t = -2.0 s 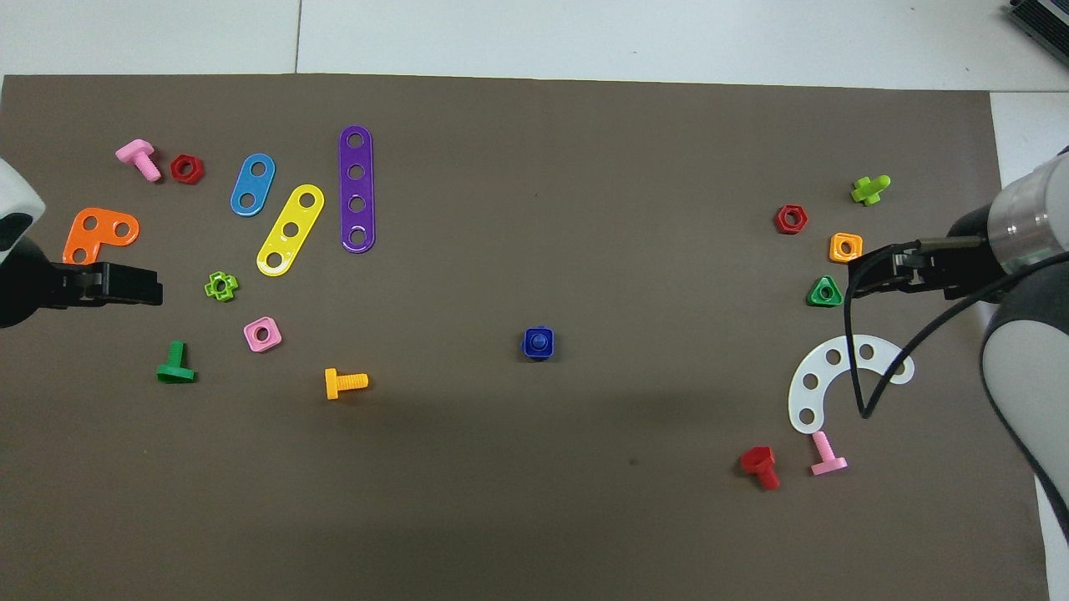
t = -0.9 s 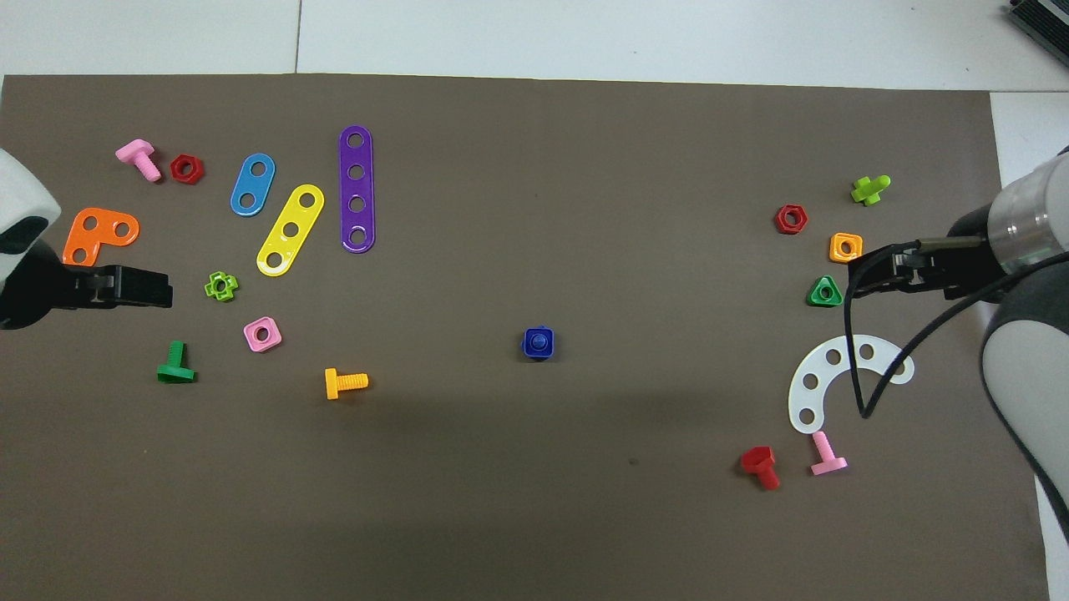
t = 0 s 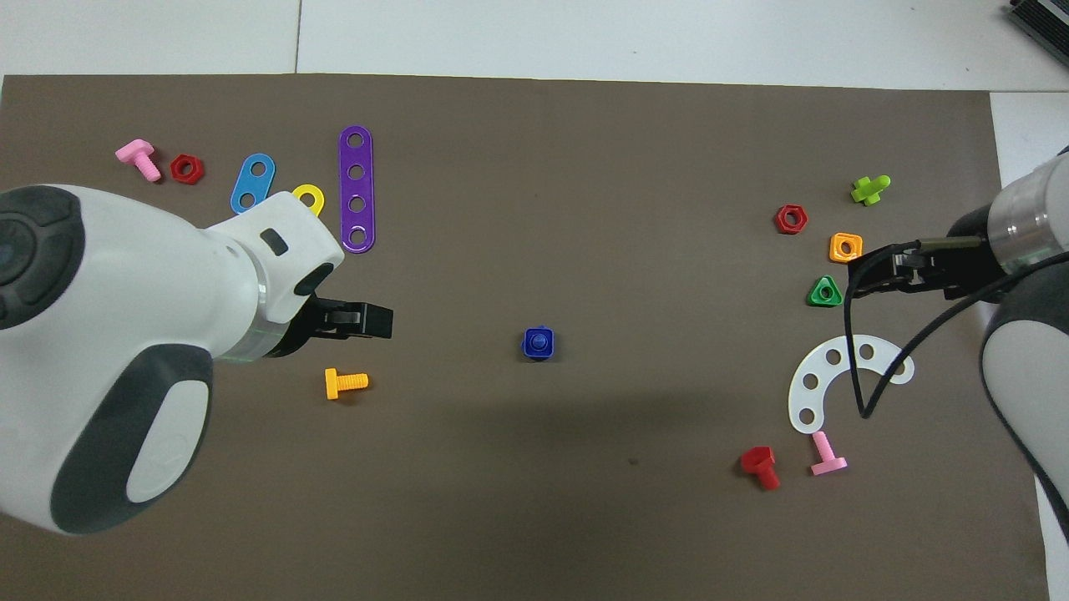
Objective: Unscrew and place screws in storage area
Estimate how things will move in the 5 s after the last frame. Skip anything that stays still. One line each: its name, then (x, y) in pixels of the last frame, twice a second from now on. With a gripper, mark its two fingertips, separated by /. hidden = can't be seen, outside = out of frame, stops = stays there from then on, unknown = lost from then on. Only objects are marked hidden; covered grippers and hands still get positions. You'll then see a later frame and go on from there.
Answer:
blue square nut: (538, 342) (538, 342) (538, 342) (538, 342) hidden hidden hidden hidden hidden (514, 313) (414, 291)
robot's left gripper: (373, 323)/(292, 320) (453, 331)/(378, 328) (512, 328)/(444, 323) (551, 325)/(490, 322) (562, 333)/(508, 330) (560, 335)/(515, 333) (553, 335)/(523, 333) (553, 334)/(525, 333) (562, 325)/(532, 324) (521, 297)/(491, 300) (428, 276)/(400, 284)
robot's right gripper: (946, 289)/(857, 287) (946, 289)/(857, 287) (946, 289)/(857, 287) (946, 289)/(857, 287) (946, 289)/(857, 287) (946, 289)/(857, 287) (946, 289)/(857, 287) (946, 289)/(857, 287) (946, 289)/(857, 287) (943, 288)/(855, 287) (867, 278)/(785, 284)

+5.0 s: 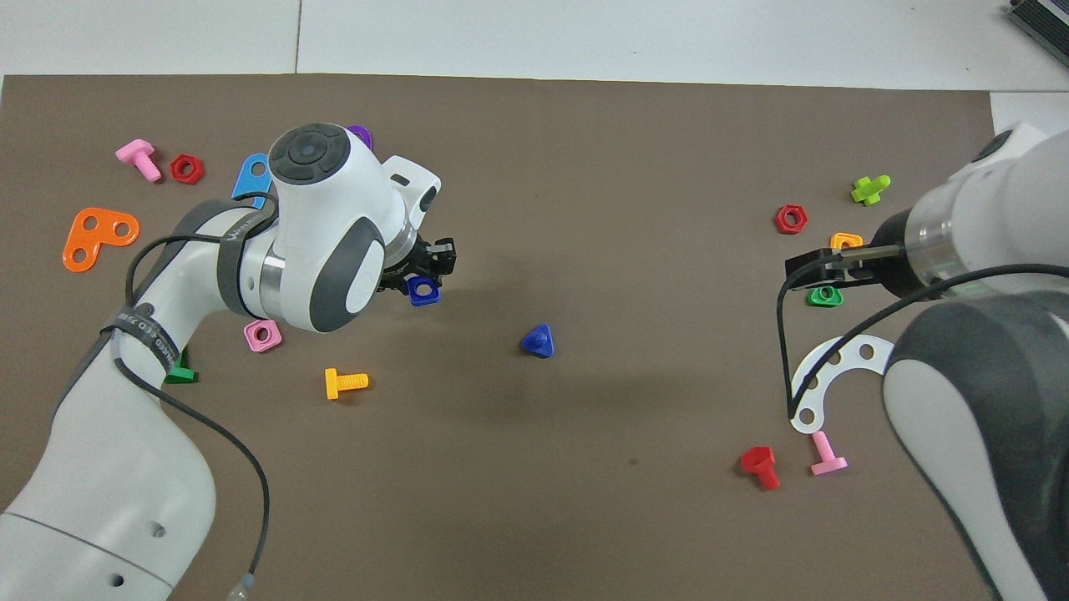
blue square nut: (423, 290) (331, 292) (305, 296) (312, 297) stops
blue triangular-head screw: (538, 342) (538, 342) (538, 342) (538, 342) hidden hidden hidden (663, 300) (744, 300) (767, 302) (772, 300)
robot's left gripper: (434, 277)/(406, 285) (343, 283)/(315, 284) (316, 284)/(290, 286) (324, 286)/(297, 287) (336, 286)/(291, 289) (313, 298)/(253, 303) (214, 332)/(146, 338) (137, 311)/(54, 317) (144, 294)/(57, 297) stops
robot's right gripper: (878, 275)/(795, 281) (748, 314)/(675, 320) (643, 325)/(580, 327) (587, 323)/(531, 323) (566, 334)/(517, 338) (561, 338)/(520, 341) (550, 335)/(538, 336) (640, 292)/(628, 292) (760, 292)/(748, 292) (784, 293)/(773, 292) (792, 291)/(777, 290)

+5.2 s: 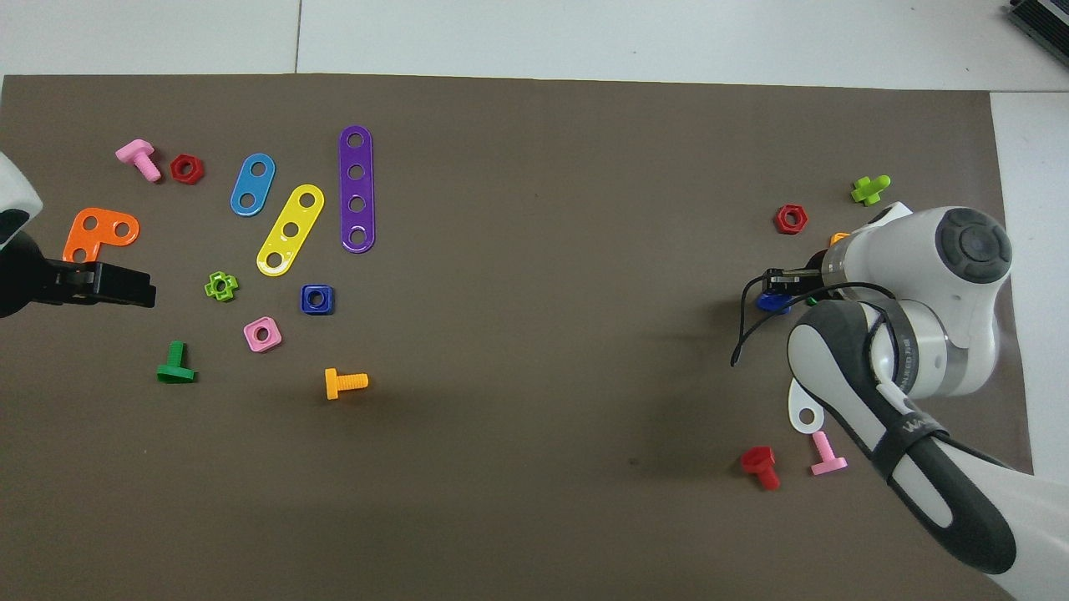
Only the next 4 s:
robot's right gripper: (799, 289)/(770, 288) (843, 267)/(781, 265) (918, 261)/(838, 260) (976, 260)/(884, 260) (955, 267)/(865, 268) (955, 267)/(865, 268) (947, 279)/(857, 281) (941, 285)/(852, 288) (940, 286)/(852, 288)

